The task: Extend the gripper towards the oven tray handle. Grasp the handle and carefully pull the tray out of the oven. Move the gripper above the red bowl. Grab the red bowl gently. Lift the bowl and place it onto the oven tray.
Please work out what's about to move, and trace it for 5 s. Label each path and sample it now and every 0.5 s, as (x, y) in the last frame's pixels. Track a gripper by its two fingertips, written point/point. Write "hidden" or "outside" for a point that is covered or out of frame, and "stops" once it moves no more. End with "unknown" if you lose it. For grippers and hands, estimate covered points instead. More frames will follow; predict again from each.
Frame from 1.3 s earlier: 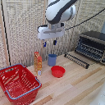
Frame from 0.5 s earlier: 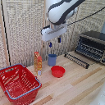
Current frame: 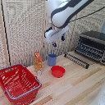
gripper: (63, 40)/(56, 45) (64, 39)/(58, 45) (64, 40)/(58, 46) (67, 41)/(61, 48) (73, 43)/(68, 50) (80, 43)/(75, 50) (85, 44)/(79, 50) (88, 46)/(83, 51) (92, 47)/(86, 53) (93, 47)/(88, 53) (92, 48)/(90, 51)

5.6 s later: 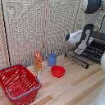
dark metal oven tray: (95, 46) (92, 48) (90, 48) stops
gripper: (92, 48)/(91, 49) (87, 50)/(87, 50) (83, 51)/(83, 51) (83, 49)/(80, 53) (82, 42)/(78, 49) (81, 40)/(76, 47) (78, 40)/(71, 46) (73, 41)/(66, 47) (69, 43)/(61, 48) (68, 48)/(59, 52) (71, 56)/(61, 58)

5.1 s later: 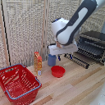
red bowl: (58, 71) (58, 71) (59, 71) (60, 71) (62, 71) (63, 70) (62, 68) (61, 63) (60, 56) (60, 49) (62, 43)
gripper: (71, 57)/(62, 59) (74, 63)/(64, 63) (76, 69)/(66, 69) (76, 71)/(66, 72) (75, 72)/(67, 72) (71, 71)/(70, 71) (70, 68)/(69, 68) (69, 63)/(69, 63) (67, 57)/(67, 57) (66, 49)/(66, 49) (69, 43)/(69, 43)

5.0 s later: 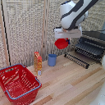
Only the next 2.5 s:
red bowl: (62, 43) (68, 41) (74, 40) (80, 40) (86, 40) (87, 43)
gripper: (69, 43)/(69, 43) (76, 41)/(75, 41) (82, 40)/(82, 40) (87, 40)/(87, 40) (94, 40)/(94, 40) (96, 44)/(95, 44)

